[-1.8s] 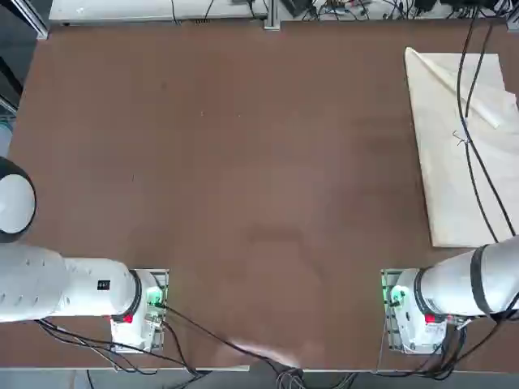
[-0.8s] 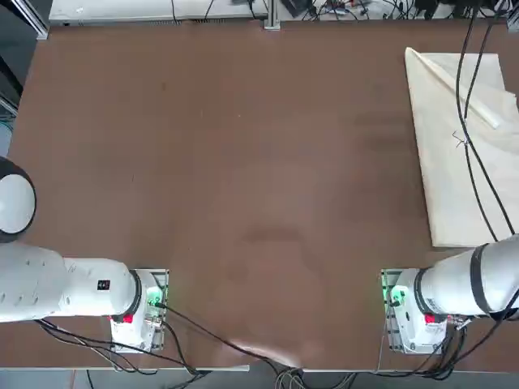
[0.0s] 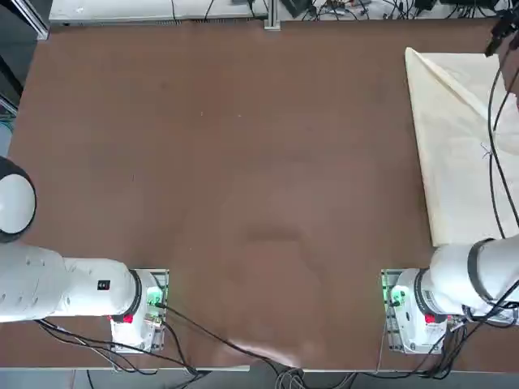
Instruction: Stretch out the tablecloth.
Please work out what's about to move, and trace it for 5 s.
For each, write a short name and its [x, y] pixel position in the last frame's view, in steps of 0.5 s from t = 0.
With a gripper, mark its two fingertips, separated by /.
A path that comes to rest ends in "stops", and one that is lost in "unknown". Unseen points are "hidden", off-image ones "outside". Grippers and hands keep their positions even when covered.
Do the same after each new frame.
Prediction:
right gripper: [487, 55]/[513, 49] outside outside outside outside outside [499, 118]/[511, 130] [493, 118]/[500, 125] [485, 117]/[489, 121] [477, 113]/[481, 117] [469, 110]/[472, 113]

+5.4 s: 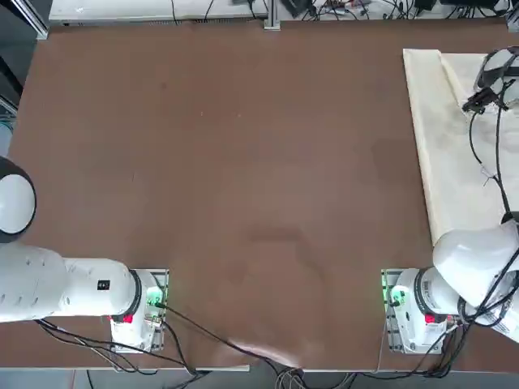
cream tablecloth: [468, 149] [467, 149] [464, 148] [460, 147] [455, 146] [452, 145] [449, 144] [446, 143] [443, 143] [438, 143] [435, 143]
right gripper: [463, 108]/[465, 110] [433, 105]/[435, 108] [405, 98]/[408, 100] [385, 93]/[387, 95] [368, 88]/[370, 91] [359, 82]/[361, 85] [352, 76]/[355, 79] [345, 69]/[348, 72] [338, 62]/[341, 66] [330, 60]/[332, 63] [325, 58]/[327, 61]

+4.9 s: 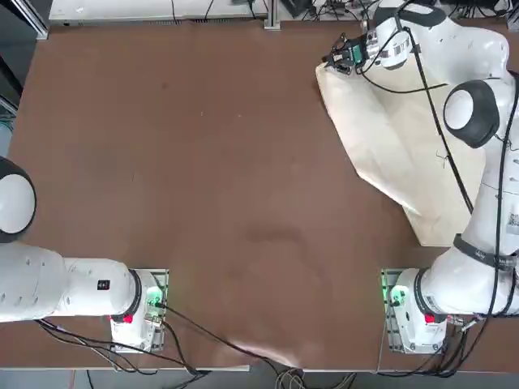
cream tablecloth: [435, 143] [435, 143] [434, 143] [433, 143] [432, 143] [431, 143] [429, 144] [425, 144] [422, 145] [421, 145] [417, 146]
right gripper: [323, 58]/[325, 62] [330, 57]/[332, 60] [330, 53]/[332, 57] [331, 53]/[333, 56] [332, 52]/[334, 56] [333, 52]/[334, 56] [328, 54]/[330, 57] [319, 57]/[321, 60] [315, 58]/[317, 62] stops

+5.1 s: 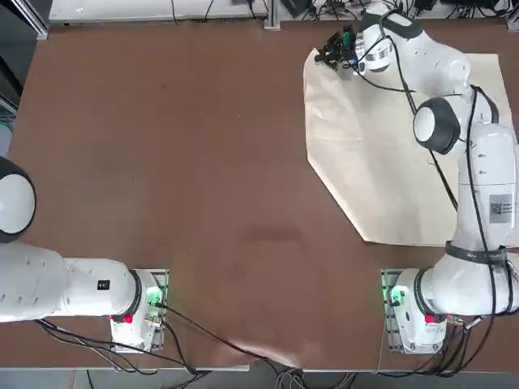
right gripper: [315, 54]/[316, 59] [319, 44]/[319, 57] [324, 34]/[322, 55] [330, 21]/[330, 48] [332, 24]/[338, 48] [329, 56]/[343, 71] [314, 91]/[331, 94] [307, 110]/[323, 109] [303, 125]/[318, 122] [302, 138]/[318, 139] [301, 151]/[318, 155]

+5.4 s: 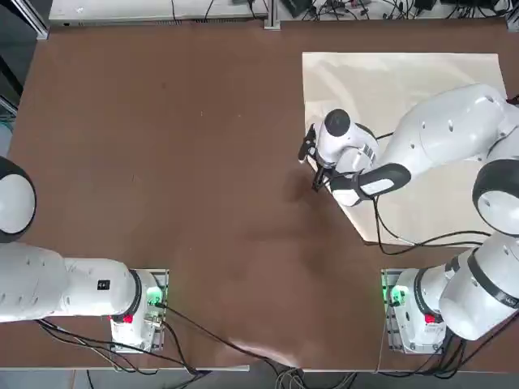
cream tablecloth: [416, 147] [416, 147] [416, 147] [418, 145] [422, 142] [425, 139] stops
right gripper: [301, 160]/[318, 168] [307, 160]/[315, 165] [311, 159]/[315, 162] [321, 148]/[324, 151] [336, 129]/[339, 132] [351, 110]/[354, 113] [364, 96]/[367, 99] [365, 90]/[375, 94] [351, 99]/[368, 105] [335, 125]/[352, 130] [335, 154]/[353, 155]

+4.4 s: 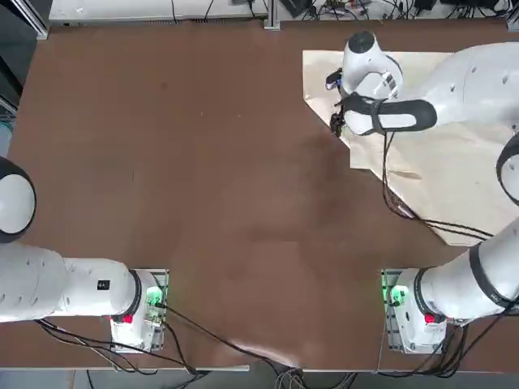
right gripper: [335, 116]/[353, 122] [333, 152]/[351, 154] [341, 160]/[358, 157] [344, 162]/[360, 158] [348, 164]/[362, 159] [351, 164]/[361, 161] [355, 163]/[358, 162] [355, 162]/[358, 162] [346, 163]/[349, 163] [336, 165]/[340, 165] [332, 165]/[335, 166]

